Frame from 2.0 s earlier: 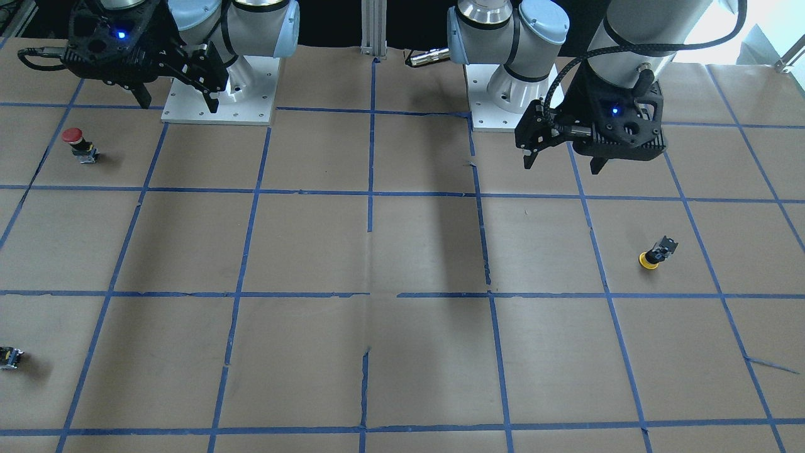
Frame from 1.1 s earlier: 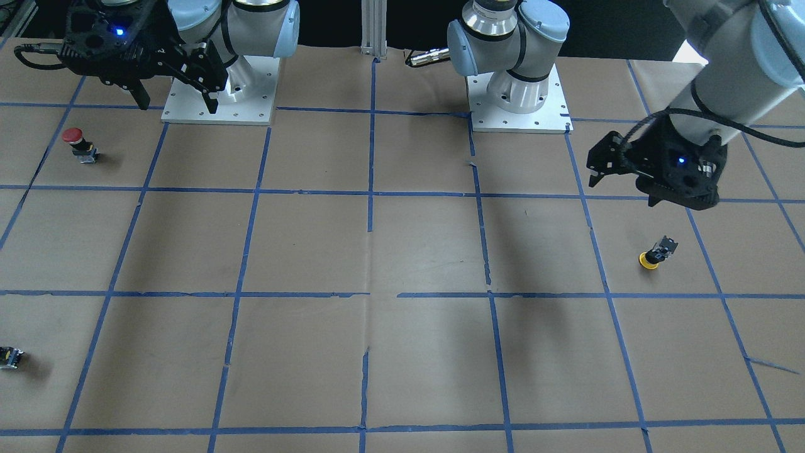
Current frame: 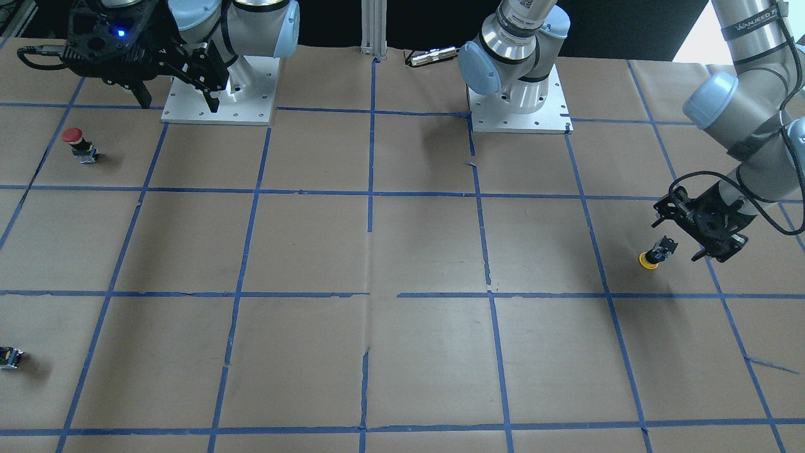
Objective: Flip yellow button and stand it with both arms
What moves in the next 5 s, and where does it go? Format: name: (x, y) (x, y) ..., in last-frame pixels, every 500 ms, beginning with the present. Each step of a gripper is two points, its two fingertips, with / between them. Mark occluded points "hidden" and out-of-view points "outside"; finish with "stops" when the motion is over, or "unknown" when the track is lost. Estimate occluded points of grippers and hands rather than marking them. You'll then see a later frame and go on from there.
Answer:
yellow push button: (658, 253) (658, 253) (658, 253) (638, 250) (609, 245) (499, 205) (415, 145) (377, 107) (351, 77) (338, 62) (338, 64)
robot's left gripper: (692, 256)/(656, 226) (682, 261)/(650, 232) (675, 258)/(655, 241) (677, 258)/(663, 247) (620, 244)/(607, 232) (514, 208)/(503, 193) (421, 147)/(414, 128) (369, 93)/(369, 70) (346, 73)/(347, 48) stops
robot's right gripper: (213, 108)/(151, 105) (214, 108)/(152, 105) (213, 108)/(151, 104) (212, 109)/(150, 105) (212, 107)/(150, 106) (228, 105)/(173, 109) (235, 106)/(194, 108) (257, 105)/(234, 103) (250, 85)/(244, 80) (277, 59)/(273, 51) (280, 68)/(281, 59)

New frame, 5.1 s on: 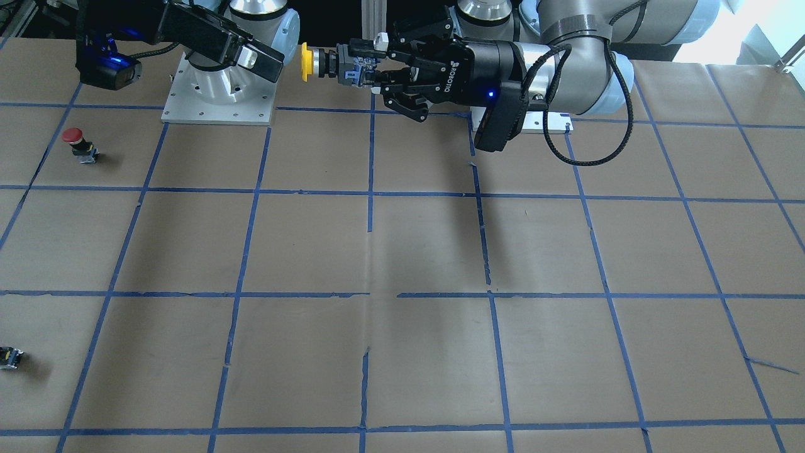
yellow push button: (338, 64) (338, 64) (338, 64) (338, 64) (338, 64) (310, 83) (271, 108) (228, 128) (179, 143) (125, 166) (74, 190)
robot's left gripper: (344, 75)/(346, 50) (344, 75)/(346, 50) (344, 74)/(346, 49) (344, 73)/(346, 48) (344, 74)/(346, 49) (348, 91)/(353, 36) (364, 108)/(363, 56) (404, 166)/(386, 129) (485, 222)/(446, 201) (545, 220)/(491, 203) (590, 183)/(528, 170)
robot's right gripper: (280, 72)/(282, 62) (303, 79)/(305, 64) (315, 72)/(315, 56) (317, 71)/(317, 58) (322, 70)/(322, 62) (321, 72)/(321, 64) (256, 104)/(262, 95) (222, 137)/(218, 129) (182, 146)/(164, 142) (128, 171)/(105, 170) (81, 189)/(57, 192)

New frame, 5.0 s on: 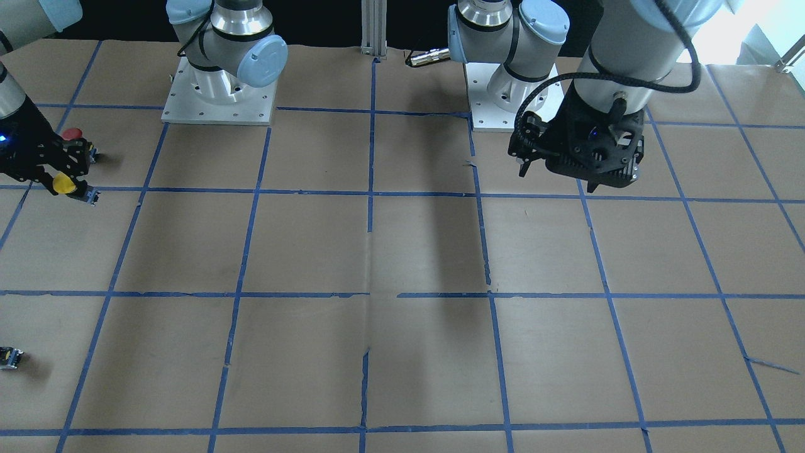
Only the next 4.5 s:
yellow push button: (76, 189) (58, 206) (47, 220) (48, 228) stops
robot's left gripper: (587, 187)/(525, 173) (603, 163)/(541, 151) (606, 169)/(545, 161) (608, 165)/(547, 160) (608, 167)/(547, 162) (612, 168)/(551, 163) (615, 169)/(553, 164) (609, 165)/(548, 160) stops
robot's right gripper: (84, 188)/(60, 191) (67, 200)/(43, 206) (53, 219)/(31, 225) (54, 227)/(31, 233) (57, 224)/(27, 232) (56, 205)/(3, 217) (70, 177)/(15, 184) (137, 148)/(80, 150) (229, 108)/(169, 109) (227, 104)/(167, 103)

